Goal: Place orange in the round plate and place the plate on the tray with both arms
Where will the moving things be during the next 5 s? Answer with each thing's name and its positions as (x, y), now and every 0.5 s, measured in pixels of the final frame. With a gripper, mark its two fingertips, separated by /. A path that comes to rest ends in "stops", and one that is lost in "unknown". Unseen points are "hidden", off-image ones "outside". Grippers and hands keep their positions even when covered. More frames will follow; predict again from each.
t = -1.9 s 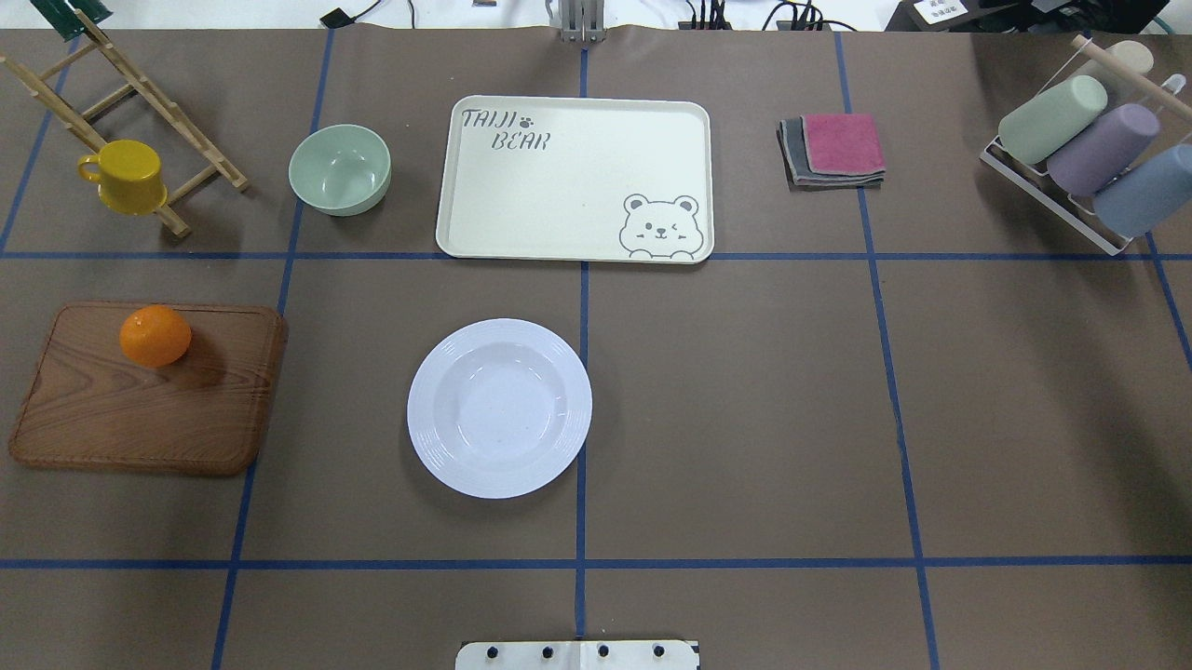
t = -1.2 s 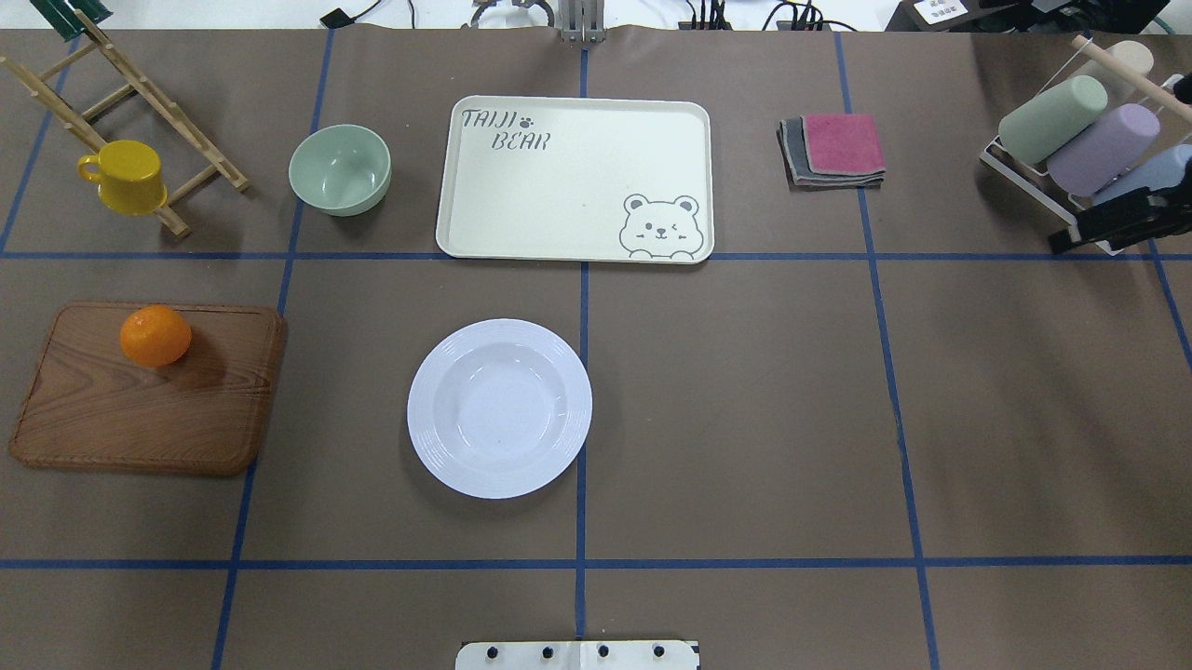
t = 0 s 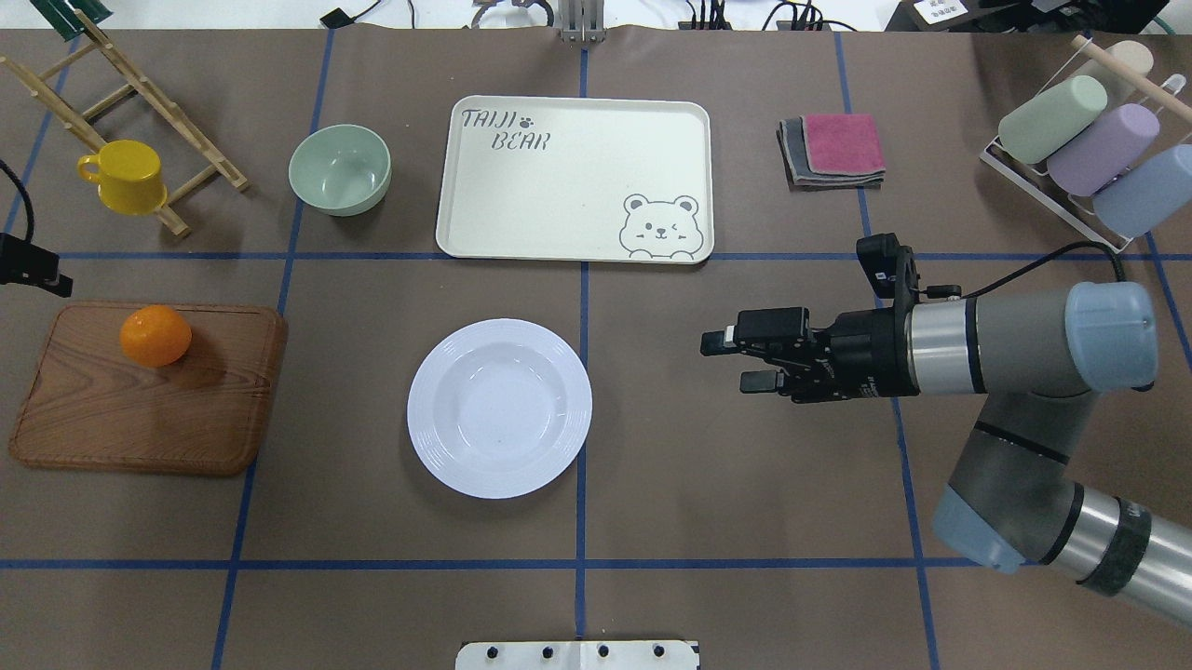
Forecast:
orange: (155, 337) (155, 337) (155, 337) (159, 337) (188, 324) (286, 305) (399, 325) (459, 360) (470, 376) stops
robot's left gripper: outside/(65, 290) (81, 316)/(154, 307) (104, 320)/(174, 312) (125, 333)/(192, 323) (152, 336)/(207, 325) (262, 301)/(316, 281) (383, 327)/(436, 305) (437, 370)/(491, 348) (431, 375)/(496, 350) (412, 351)/(480, 328) (385, 333)/(452, 310)
robot's right gripper: (701, 344)/(738, 380) (679, 361)/(716, 398) (673, 369)/(710, 405) (664, 380)/(701, 415) (647, 391)/(684, 424) (598, 405)/(636, 437) (598, 397)/(637, 428) (587, 374)/(626, 405) (568, 368)/(608, 399) (550, 374)/(591, 404) (537, 390)/(578, 418)

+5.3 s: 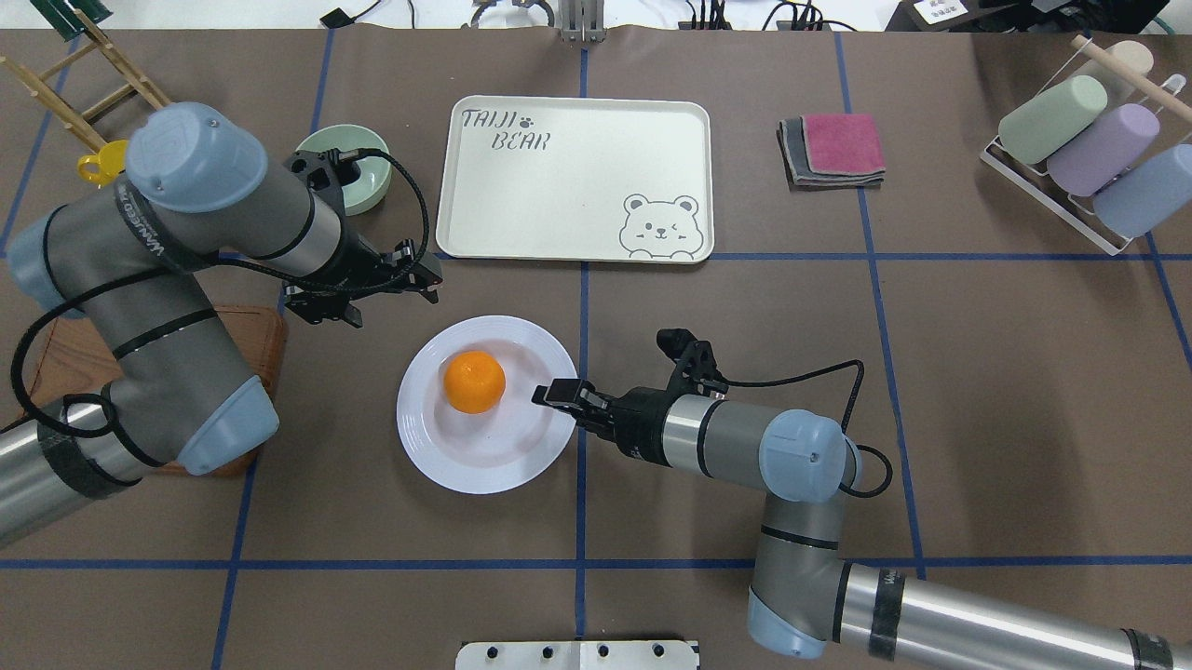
orange: (473, 381) (447, 379) (445, 326) (486, 209) (528, 139) (558, 141) (558, 156) (567, 168) stops
white round plate: (488, 404) (476, 388) (472, 344) (507, 230) (545, 161) (571, 161) (568, 177) (570, 187) stops
robot's left gripper: (362, 318)/(430, 297) (322, 297)/(391, 279) (221, 265)/(292, 257) (145, 242)/(216, 248) (128, 237)/(196, 245) (123, 240)/(191, 247) (117, 245)/(185, 252) (115, 246)/(182, 254) (45, 242)/(114, 256) outside outside
robot's right gripper: (531, 392)/(564, 414) (536, 384)/(538, 386) (537, 341)/(538, 342) (560, 227)/(561, 230) (606, 172)/(607, 175) (617, 182)/(618, 184) (604, 198)/(613, 215) (621, 216)/(668, 252) (731, 221)/(795, 234) (882, 165)/(951, 170) (1107, 193)/(1186, 185)

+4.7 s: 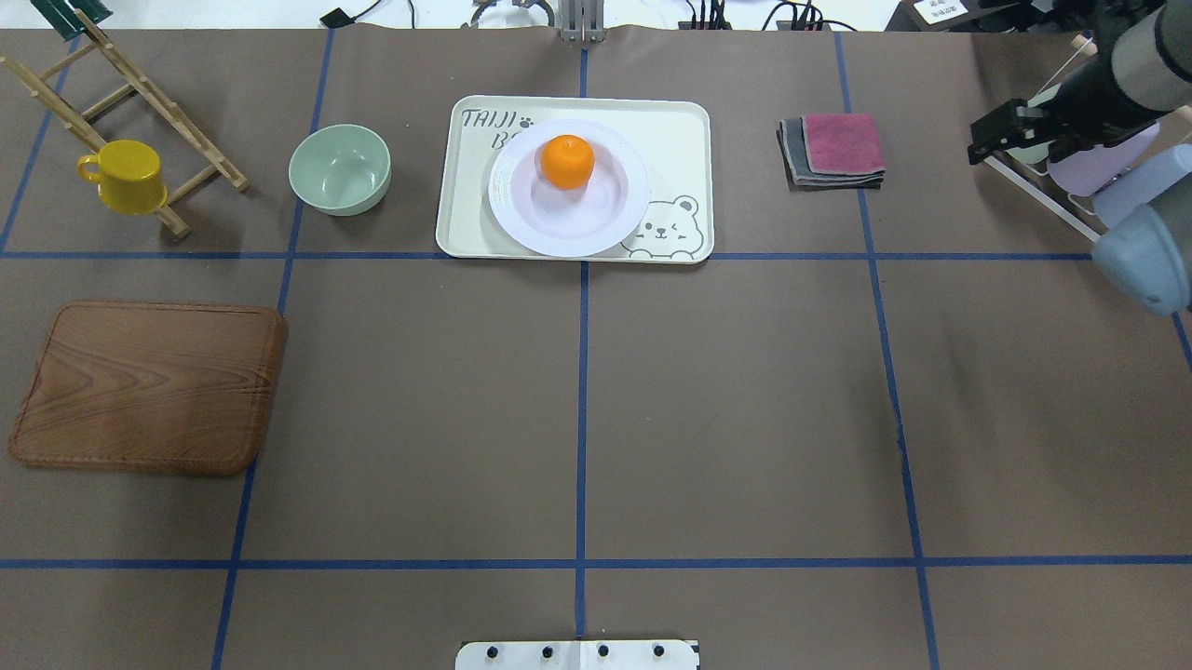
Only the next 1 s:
robot's right gripper: (979, 162)/(1054, 160) outside outside

